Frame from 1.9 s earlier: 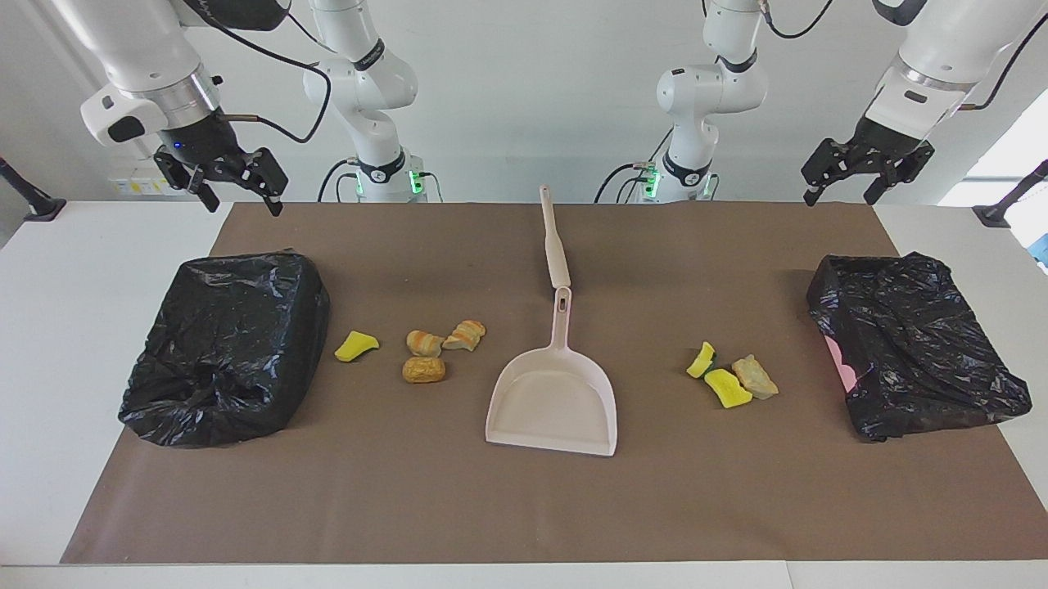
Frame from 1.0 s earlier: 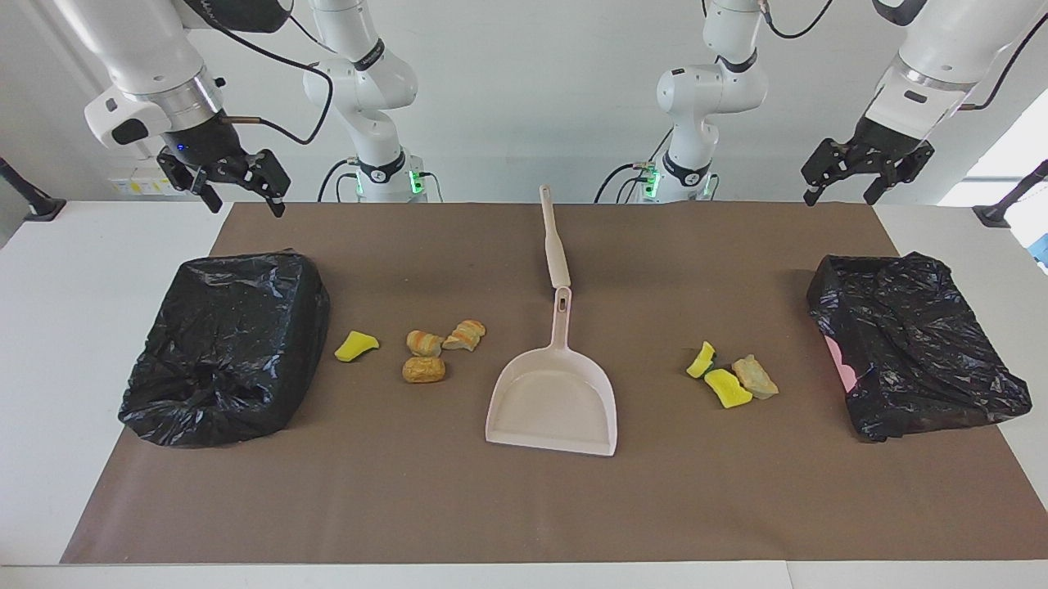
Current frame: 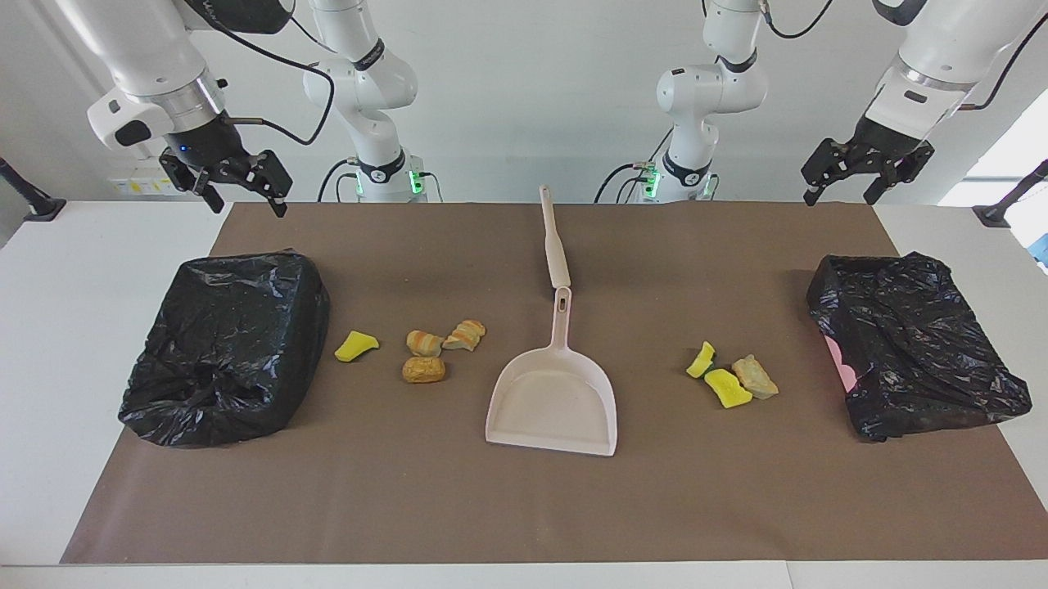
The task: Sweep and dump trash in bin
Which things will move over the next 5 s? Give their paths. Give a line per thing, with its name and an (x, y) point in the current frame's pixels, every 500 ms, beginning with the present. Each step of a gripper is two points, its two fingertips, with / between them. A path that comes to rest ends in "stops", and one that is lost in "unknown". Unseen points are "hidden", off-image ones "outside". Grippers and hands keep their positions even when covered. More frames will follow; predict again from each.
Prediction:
robot's right gripper: (222, 209)/(280, 213) (232, 210)/(291, 212) (233, 210)/(291, 212) (233, 210)/(292, 212) (234, 209)/(292, 212) (234, 209)/(292, 211) (235, 209)/(293, 211) (239, 208)/(296, 211) (286, 229)/(344, 229) (335, 267)/(392, 267) (434, 305)/(486, 309)

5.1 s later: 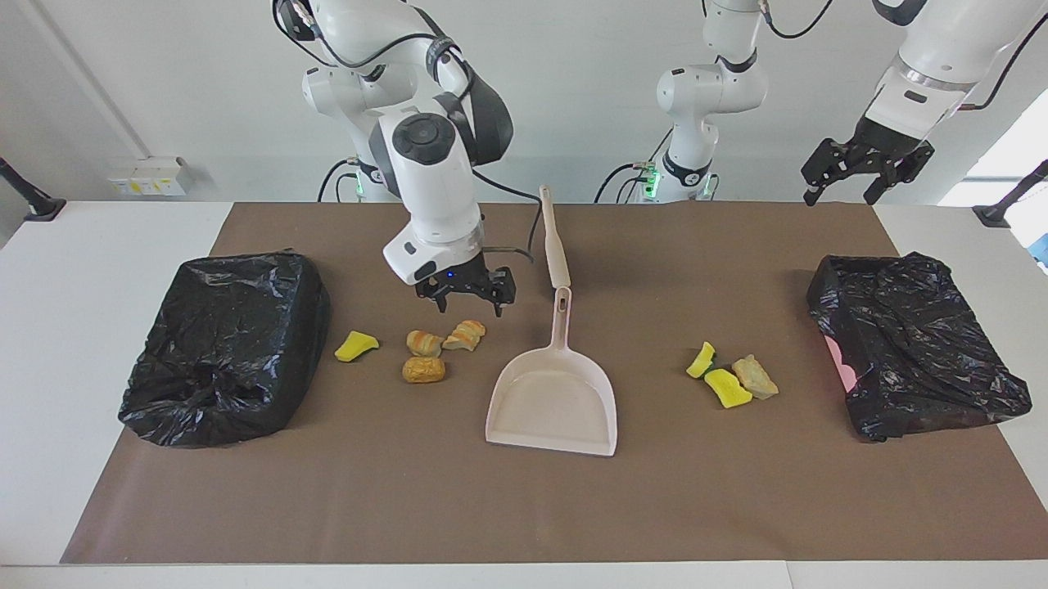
pale pink dustpan: (553, 394) (553, 394) (553, 394) (553, 394) (549, 394) (539, 398) (505, 385) (490, 374) (478, 353) (475, 341) (478, 341)
robot's right gripper: (447, 310)/(497, 313) (510, 324)/(557, 330) (531, 327)/(576, 333) (537, 327)/(575, 331) (544, 334)/(560, 335) (535, 338)/(550, 339) (484, 313)/(502, 311) (445, 312)/(461, 305) (415, 313)/(426, 301) stops

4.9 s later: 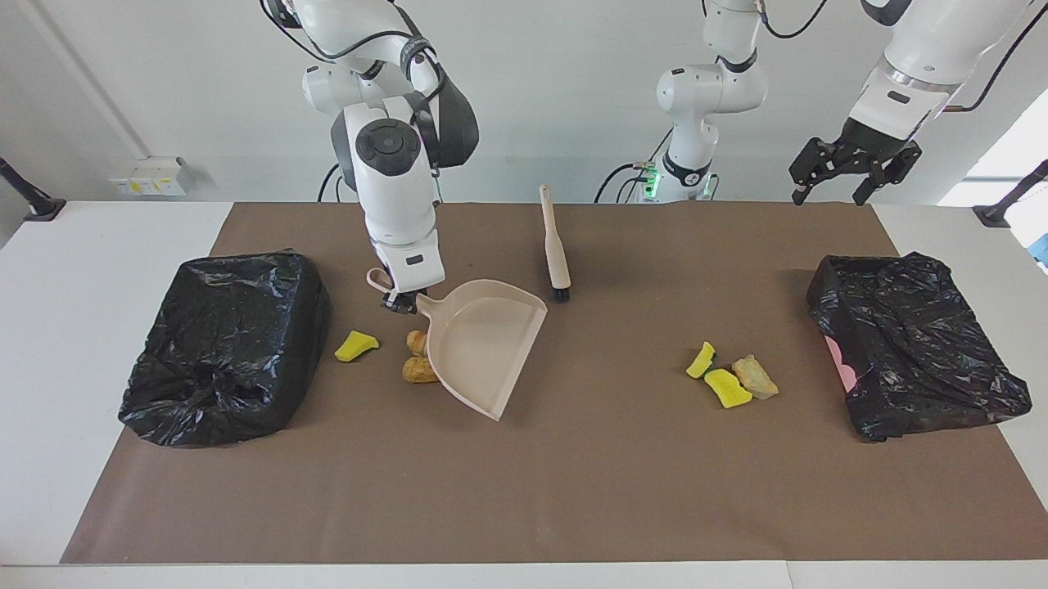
pale pink dustpan: (477, 340) (486, 342) (477, 339) (467, 334) (467, 332) (470, 332) (478, 333) (497, 334) (550, 340) stops
beige hand brush: (555, 250) (555, 250) (555, 250) (555, 250) (555, 250) (577, 252) (634, 258) (704, 264) (791, 293) (805, 379) (760, 371)
tan bread piece: (755, 376) (755, 376) (755, 376) (755, 376) (755, 376) (755, 376) (755, 376) (755, 376) (755, 376) (753, 375) (729, 362)
robot's left gripper: (799, 202)/(856, 201) (670, 205)/(721, 203) (568, 217)/(611, 216) (540, 221)/(578, 221) (527, 210)/(564, 211) (540, 215)/(554, 216) (568, 224)/(578, 224) (686, 216)/(698, 215) (764, 243)/(778, 243) (790, 331)/(803, 332) (748, 324)/(761, 325)
robot's right gripper: (412, 311)/(420, 298) (423, 311)/(432, 298) (413, 310)/(421, 298) (404, 307)/(412, 295) (404, 306)/(412, 293) (404, 305)/(411, 293) (404, 306)/(412, 293) (437, 310)/(444, 298) (493, 322)/(497, 310) stops

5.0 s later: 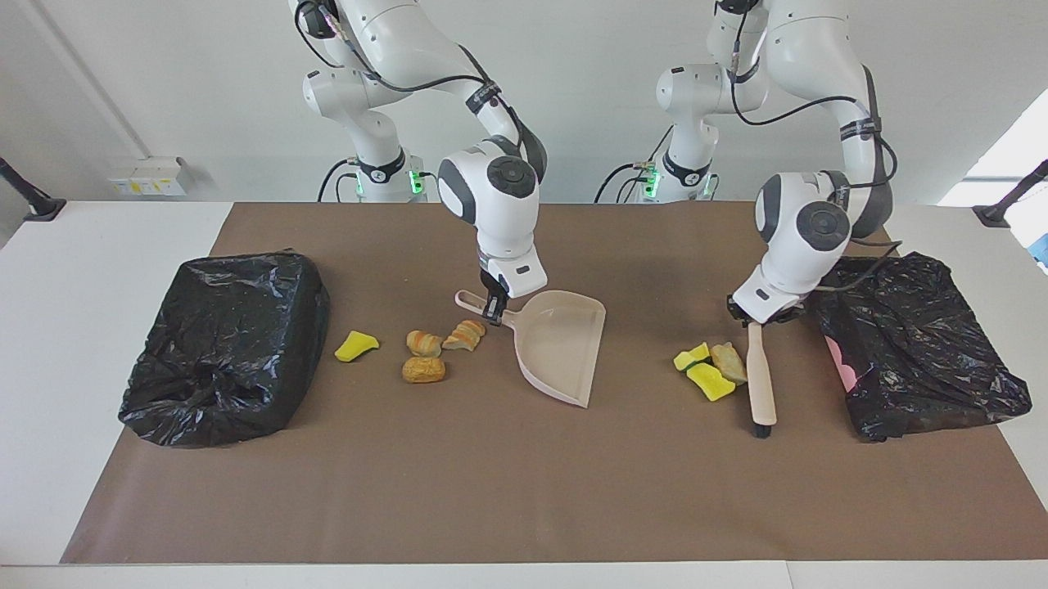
pale pink dustpan: (552, 342) (552, 342) (552, 342) (552, 342) (547, 339) (547, 339) (549, 339) (547, 339) (521, 345) (465, 336) (383, 320)
beige hand brush: (760, 371) (684, 351) (633, 339) (617, 331) (681, 290) (649, 298) (603, 295) (575, 286) (617, 276) (587, 255) (570, 255)
small yellow sponge scrap: (691, 357) (631, 342) (593, 324) (564, 323) (557, 317) (557, 317) (554, 315) (544, 315) (521, 321) (467, 310) (388, 295)
large yellow sponge scrap: (711, 381) (651, 365) (599, 349) (566, 351) (563, 345) (563, 345) (562, 344) (550, 347) (524, 355) (467, 346) (386, 332)
tan bread piece: (729, 362) (663, 336) (639, 320) (634, 324) (632, 324) (629, 324) (598, 326) hidden (549, 326) (497, 315) (419, 299)
robot's left gripper: (748, 324)/(761, 325) (670, 305)/(682, 305) (621, 290)/(633, 292) (602, 286)/(614, 287) (654, 248)/(664, 245) (627, 258)/(638, 257) (586, 251)/(597, 252) (561, 239)/(572, 242) (597, 228)/(608, 228) (565, 211)/(576, 211) (548, 216)/(558, 215)
robot's right gripper: (495, 324)/(500, 313) (494, 326)/(499, 314) (495, 326)/(499, 315) (494, 327)/(498, 316) (489, 331)/(490, 319) (489, 331)/(490, 319) (489, 332)/(490, 320) (489, 332)/(490, 320) (460, 333)/(463, 321) (397, 327)/(401, 313) (315, 316)/(321, 301)

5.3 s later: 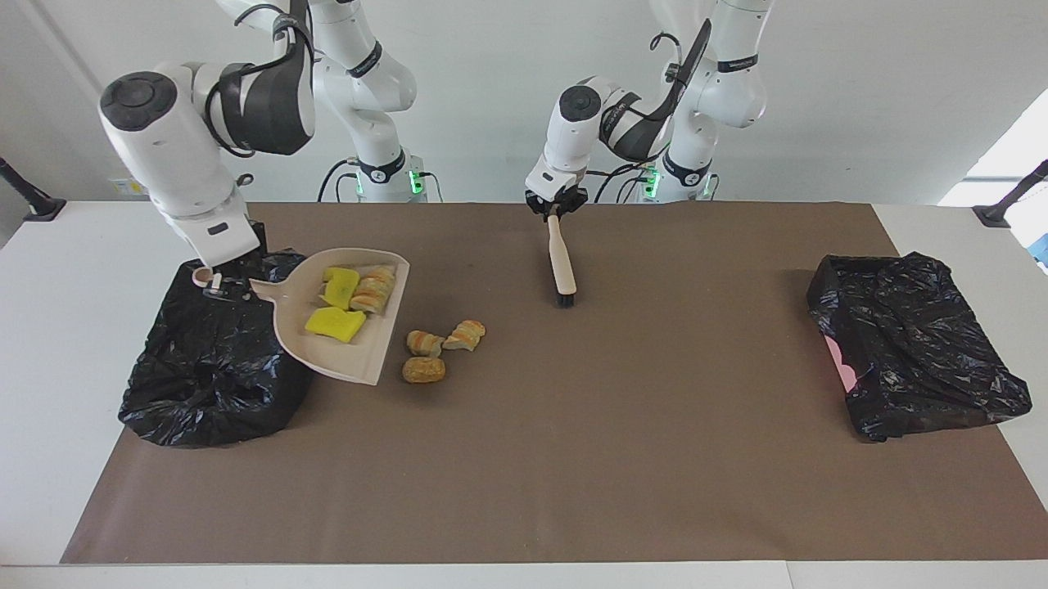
pale pink dustpan: (332, 311) (242, 296) (202, 293) (171, 290) (162, 283) (174, 280) (216, 293) (275, 320) (359, 342) (437, 361) (509, 383)
small yellow sponge scrap: (339, 286) (252, 272) (222, 275) (212, 285) (247, 304) (246, 304) hidden hidden (246, 304) stops
large yellow sponge scrap: (336, 324) (246, 308) (214, 310) (202, 320) (226, 348) (215, 353) stops
tan bread piece: (372, 290) (286, 277) (282, 288) (278, 297) (277, 298) (277, 298) hidden hidden (277, 298) stops
robot's left gripper: (544, 218)/(554, 218) (540, 221)/(563, 219) (566, 252)/(603, 245) (637, 279)/(675, 270) (700, 288)/(739, 281) (761, 265)/(804, 261) (795, 220)/(845, 216) (806, 191)/(860, 189) (805, 192)/(859, 190) (806, 191)/(859, 189) (795, 190)/(849, 189)
robot's right gripper: (254, 301)/(261, 286) (152, 282)/(160, 267) (83, 269)/(93, 254) (91, 255)/(101, 241) (74, 244)/(85, 231) (74, 236)/(87, 223) (136, 251)/(150, 240) (218, 267)/(236, 259) (325, 277)/(343, 273) (428, 289)/(444, 287) (512, 316)/(527, 317)

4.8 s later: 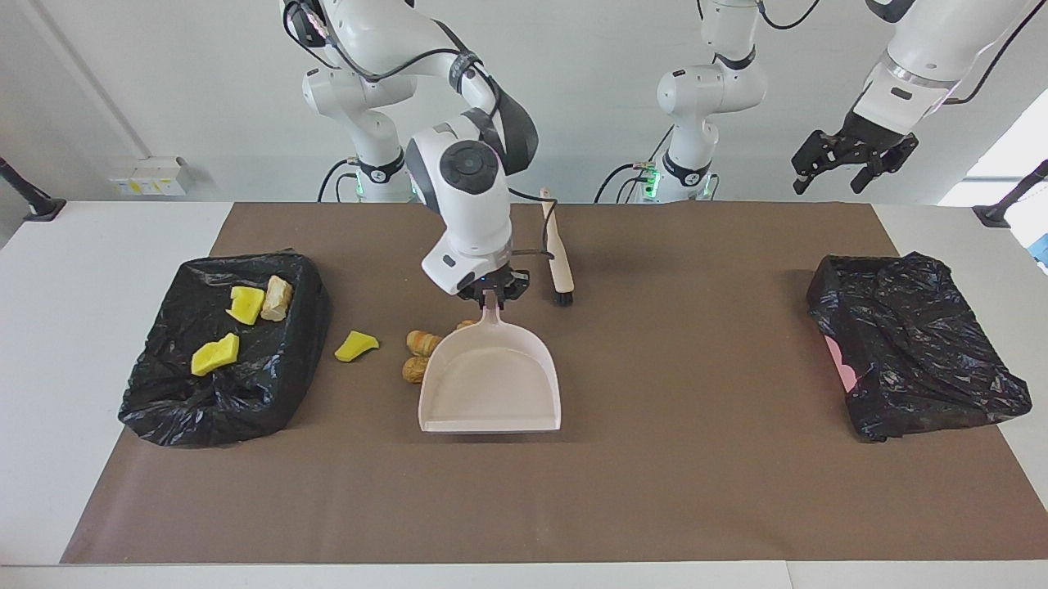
pale pink dustpan: (490, 375) (554, 401) stops
beige hand brush: (557, 254) (557, 254) (557, 254) (557, 254) (557, 254) (557, 254) (557, 254) (555, 255) (540, 271) (492, 268) (421, 284)
robot's left gripper: (801, 191)/(854, 189) (795, 191)/(850, 190) (795, 191)/(850, 190) (797, 191)/(851, 190) (801, 192)/(855, 190) (801, 201)/(857, 200) (751, 263)/(806, 262) (661, 302)/(713, 304) (567, 326)/(615, 329) (549, 328)/(595, 332) (540, 324)/(577, 328)
robot's right gripper: (485, 307)/(501, 307) (550, 339)/(565, 339) (543, 335)/(585, 336) (538, 287)/(584, 287) (535, 237)/(576, 235) (523, 212)/(561, 210) (529, 214)/(565, 211) (541, 221)/(557, 220) (533, 236)/(544, 236) (501, 224)/(512, 225) (430, 238)/(442, 241)

